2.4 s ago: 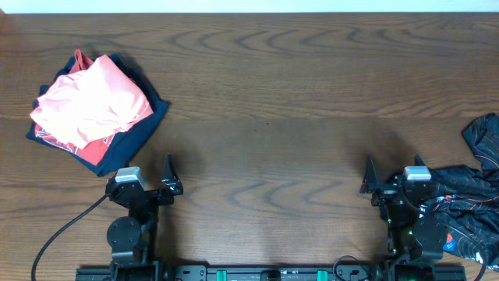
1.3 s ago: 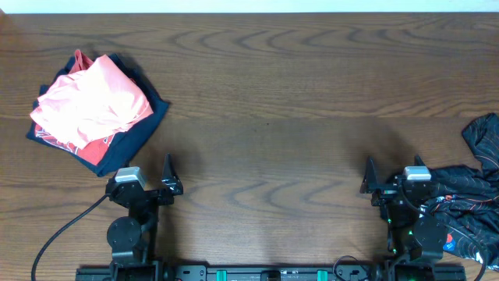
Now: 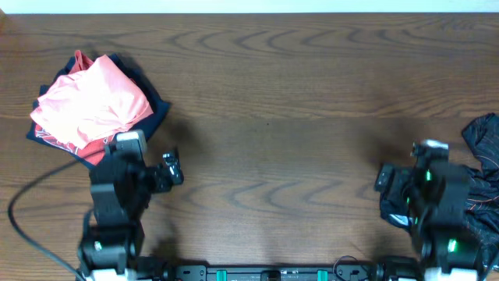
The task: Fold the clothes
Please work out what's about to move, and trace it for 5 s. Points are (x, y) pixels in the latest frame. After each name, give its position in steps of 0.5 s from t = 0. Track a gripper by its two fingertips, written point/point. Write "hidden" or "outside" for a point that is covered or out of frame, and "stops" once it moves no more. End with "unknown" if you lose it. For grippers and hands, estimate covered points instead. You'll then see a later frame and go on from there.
black patterned jersey: (458, 197) (458, 197) (449, 189) (406, 172) (366, 166) (359, 166) (359, 166) (356, 164) (356, 164) (356, 164) (284, 108)
robot's left gripper: (136, 154)/(176, 148) (142, 160)/(180, 152) (146, 159)/(177, 153) (153, 143)/(168, 141) (167, 143)/(201, 140) (228, 157)/(258, 164) (251, 151)/(252, 151) (226, 80)/(227, 80) (219, 120)/(243, 118) (261, 139)/(263, 139) (195, 51)/(211, 48)
robot's right gripper: (383, 162)/(426, 170) (396, 175)/(421, 185) (393, 179)/(393, 179) (308, 134)/(308, 134) (282, 131)/(292, 127) (349, 128)/(384, 131) (368, 138)/(406, 146) (372, 139)/(411, 146) stops

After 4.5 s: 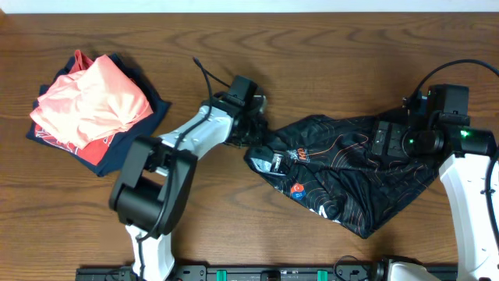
black patterned jersey: (356, 164) (284, 108) (264, 101) (264, 101) (264, 101) (264, 101) (260, 102) (249, 105) (246, 113) stops
robot's left gripper: (261, 139)/(263, 139) (195, 51)/(211, 48) (199, 99)/(231, 93) (211, 120)/(233, 118) (213, 111)/(240, 117) (225, 121)/(241, 126) (223, 124)/(223, 124) (158, 142)/(159, 141) (147, 196)/(180, 188) (163, 155)/(185, 149) (169, 170)/(192, 165)
robot's right gripper: (372, 139)/(411, 147) (372, 139)/(411, 147) (372, 139)/(411, 147) (372, 141)/(411, 149) (372, 141)/(411, 149) (372, 141)/(411, 149) (372, 141)/(411, 149) (378, 144)/(417, 153) (370, 151)/(407, 160) stops

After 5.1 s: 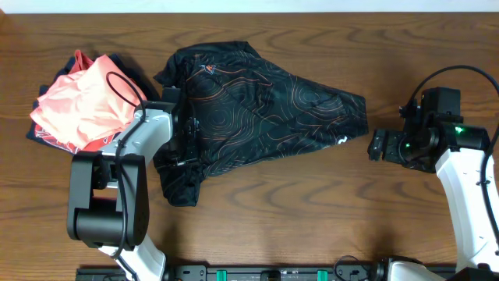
robot's left gripper: (170, 169)/(190, 165) (165, 169)/(190, 164) (167, 170)/(184, 166) (172, 167)/(173, 167) (176, 158)/(177, 157) (163, 164)/(164, 164) (165, 164)/(166, 164) (165, 162)/(166, 162) stops
robot's right gripper: (370, 149)/(407, 158) (370, 149)/(407, 158) (370, 149)/(407, 158) (370, 149)/(407, 158) (361, 146)/(389, 153) (331, 118)/(350, 123) (323, 115)/(341, 121) (328, 107)/(340, 112) (337, 111)/(337, 111) (347, 106)/(355, 110) (338, 112)/(350, 117)

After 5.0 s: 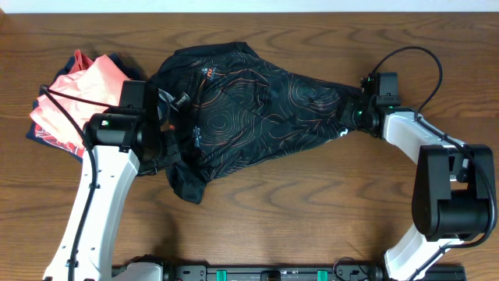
black patterned jersey: (242, 114) (242, 114) (242, 114) (242, 114) (247, 109) (282, 93) (299, 117) (290, 115) (298, 29) (309, 45) (312, 110)
robot's left gripper: (166, 160)/(167, 159) (166, 159)/(167, 159) (166, 159)/(167, 159) (166, 159)/(167, 159) (166, 149)/(167, 149) (137, 80)/(138, 80) (99, 84)/(100, 83) (157, 1)/(158, 1) outside (170, 55)/(171, 55) (195, 160)/(196, 159)
robot's right gripper: (338, 111)/(350, 117) (336, 107)/(348, 112) (334, 105)/(343, 108) (335, 105)/(335, 105) (353, 113)/(353, 113) (453, 79)/(453, 79) outside (479, 37)/(479, 37) outside outside (480, 158)/(480, 158)

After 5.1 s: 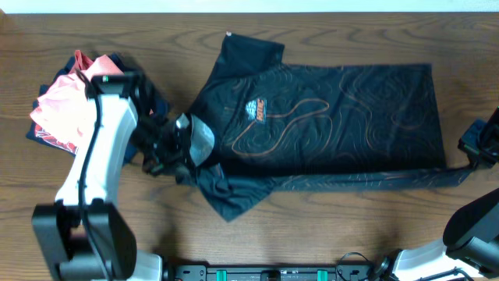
black patterned jersey: (312, 129) (312, 129) (309, 125) (309, 125) (309, 135) (309, 143) stops
robot's left gripper: (195, 178)/(195, 178) (188, 135)/(189, 135) (181, 134)/(204, 125) (174, 161)/(199, 152) (187, 183)/(187, 183) (174, 192)/(194, 184) (180, 104)/(211, 98) (207, 71)/(236, 70) (242, 83)/(243, 83) (233, 82)/(234, 82) (231, 92)/(232, 92)
robot's right gripper: (476, 170)/(476, 170) (450, 147)/(450, 147) (423, 126)/(439, 135) (415, 163)/(431, 172) (430, 193)/(430, 193) (438, 203)/(438, 203) (413, 136)/(434, 151) (406, 137)/(425, 151) (412, 129)/(429, 140) (410, 99)/(433, 107) (409, 91)/(431, 103)

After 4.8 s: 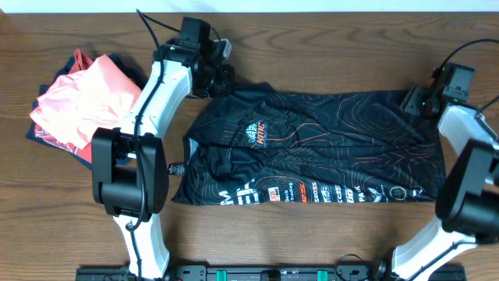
black patterned jersey: (309, 147) (309, 147) (309, 147) (309, 149) (307, 171) (306, 173) (302, 176) (302, 176) (302, 176) (298, 176) (289, 176)
robot's left gripper: (231, 89)/(232, 89) (231, 92)/(232, 92) (231, 93)/(231, 93) (229, 104)/(229, 104) (218, 139)/(219, 139) (216, 171)/(217, 171) (205, 187)/(222, 184) (223, 160)/(239, 159) (224, 157)/(240, 157) (203, 144)/(219, 143) (194, 144)/(211, 141)
robot's right gripper: (407, 98)/(428, 108) (418, 88)/(438, 99) (427, 95)/(427, 95) (430, 105)/(430, 105) (453, 150)/(453, 150) (460, 162)/(460, 163) (446, 161)/(469, 172) (428, 167)/(458, 182) (417, 172)/(434, 180) (438, 162)/(438, 162) (383, 155)/(383, 155)

